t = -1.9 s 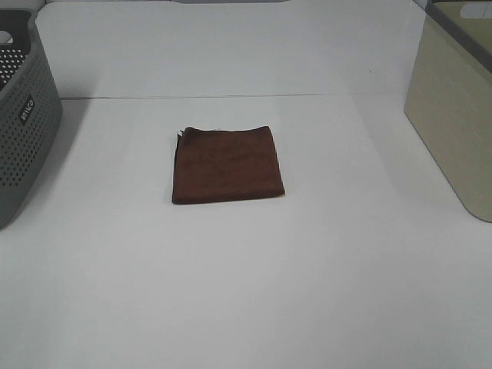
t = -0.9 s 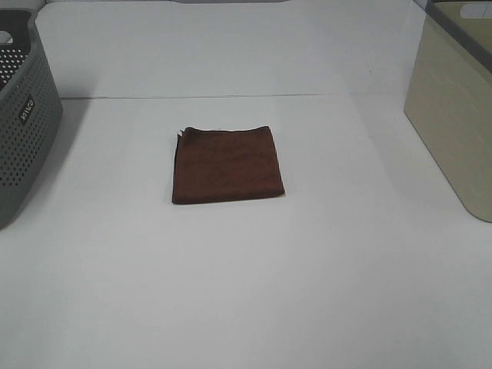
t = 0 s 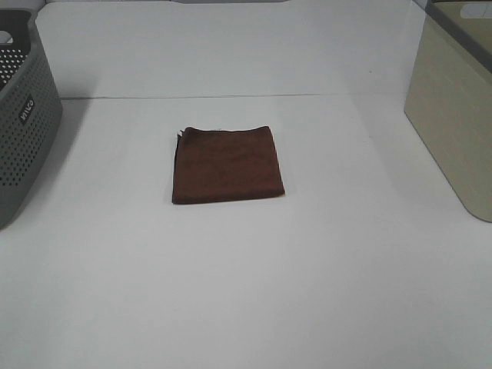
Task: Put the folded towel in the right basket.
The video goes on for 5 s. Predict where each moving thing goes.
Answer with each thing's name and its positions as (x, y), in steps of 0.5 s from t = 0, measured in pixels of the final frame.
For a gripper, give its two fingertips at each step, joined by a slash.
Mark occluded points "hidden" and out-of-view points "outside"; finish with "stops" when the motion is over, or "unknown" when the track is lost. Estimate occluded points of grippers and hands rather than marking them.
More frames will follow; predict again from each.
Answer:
black robot gripper: outside outside outside outside outside outside (394, 54)/(444, 71) (362, 72)/(408, 90) (307, 104)/(348, 121) (261, 131)/(298, 149) (250, 144)/(287, 158)

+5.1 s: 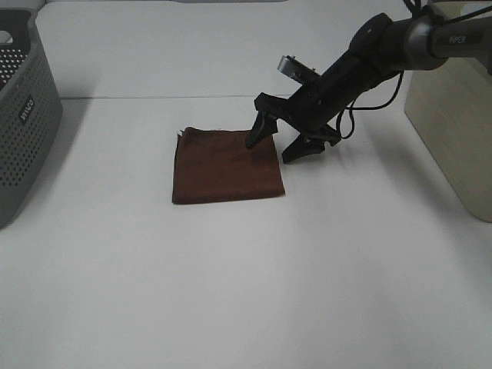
brown folded towel: (227, 165) (221, 166) (214, 166) (214, 160) (245, 126) (275, 91) (360, 46) (449, 24) (480, 35) hidden hidden
black robot gripper: (248, 145)/(285, 159) (248, 154)/(276, 162) (243, 160)/(260, 163) (244, 155)/(250, 155) (262, 108)/(268, 108) (280, 61)/(285, 61) outside outside outside outside outside

